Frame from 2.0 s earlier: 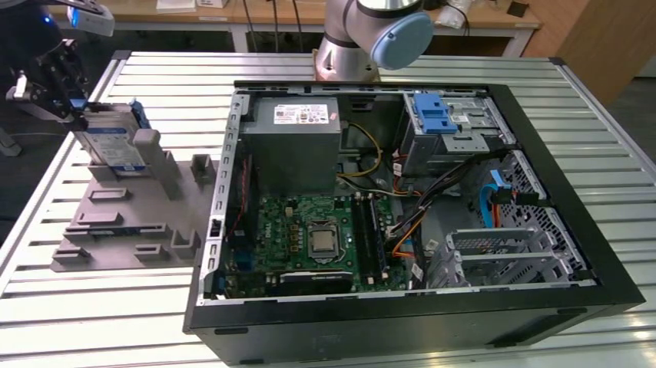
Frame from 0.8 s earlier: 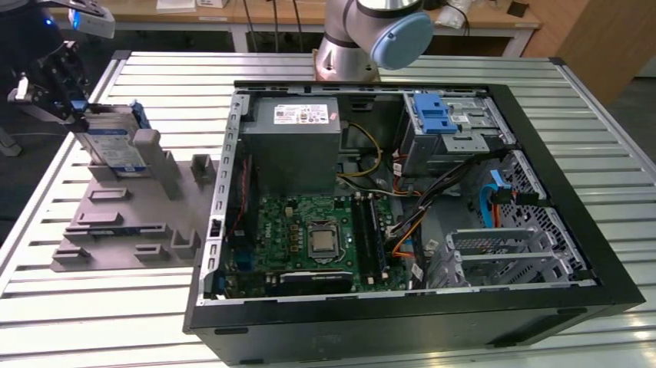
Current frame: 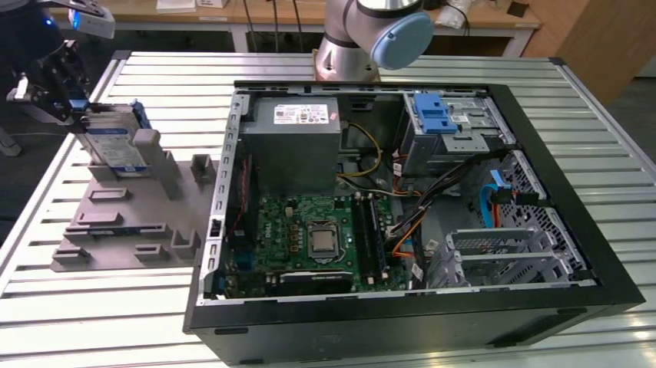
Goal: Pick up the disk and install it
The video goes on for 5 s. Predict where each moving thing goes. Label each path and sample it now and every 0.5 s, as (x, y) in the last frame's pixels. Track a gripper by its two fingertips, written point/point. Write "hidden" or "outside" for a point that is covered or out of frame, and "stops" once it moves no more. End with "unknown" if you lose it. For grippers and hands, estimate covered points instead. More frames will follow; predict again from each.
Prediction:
gripper: (92, 119)/(82, 134) (91, 119)/(83, 134) (91, 121)/(84, 133) (90, 120)/(83, 132) (89, 118)/(81, 130) (87, 116)/(80, 128) (87, 115)/(80, 127) (86, 114)/(79, 126) (85, 112)/(77, 124) stops

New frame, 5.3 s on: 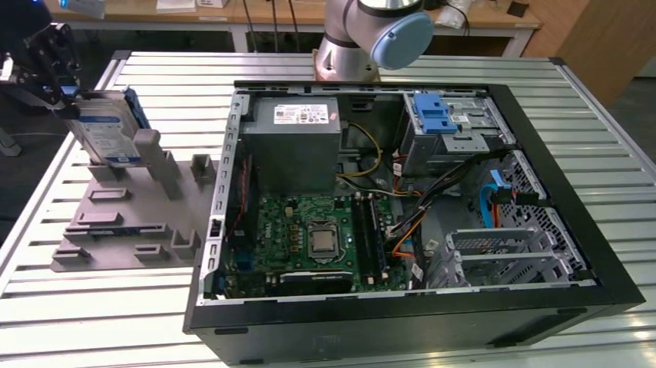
hard disk in blue caddy: (114, 129) (113, 127) (113, 126) (112, 125) (111, 124) (110, 122) (110, 120) (109, 119) stops
gripper: (82, 107)/(74, 120) (81, 106)/(73, 118) (80, 104)/(73, 117) (80, 103)/(72, 116) (79, 102)/(71, 114) (78, 100)/(70, 113) (77, 99)/(69, 111) (77, 97)/(69, 110) stops

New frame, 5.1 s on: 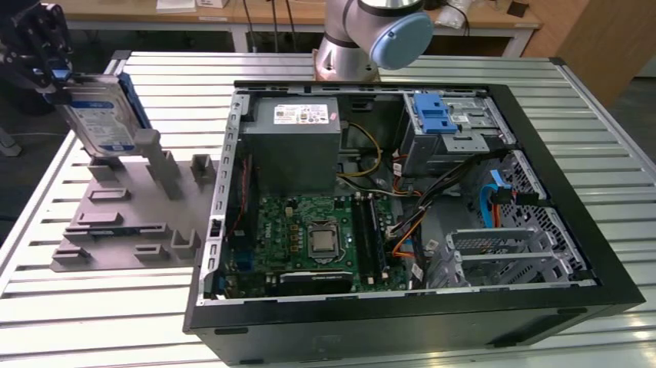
hard disk in blue caddy: (108, 114) (107, 113) (107, 112) (106, 110) (105, 109) (105, 107) (104, 106) (103, 104) stops
gripper: (75, 93)/(67, 105) (74, 91)/(66, 103) (74, 89)/(66, 102) (73, 88)/(65, 100) (72, 86)/(64, 98) (72, 85)/(63, 97) (71, 83)/(63, 95) (71, 82)/(62, 94) (70, 80)/(61, 92) stops

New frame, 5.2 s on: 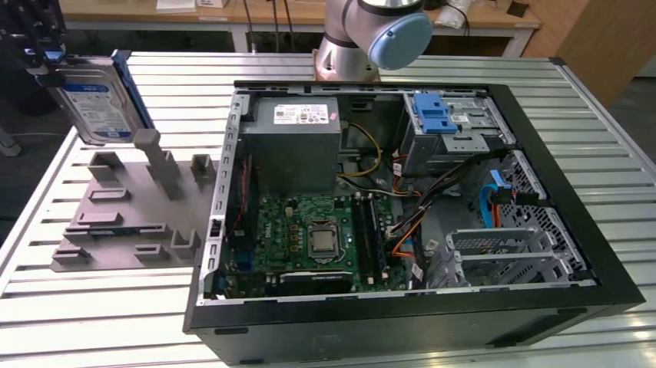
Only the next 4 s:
gripper: (69, 76)/(60, 88) (68, 74)/(60, 86) (68, 73)/(59, 85) (67, 71)/(59, 83) (67, 70)/(58, 81) (66, 68)/(57, 80) (66, 66)/(57, 78) stops

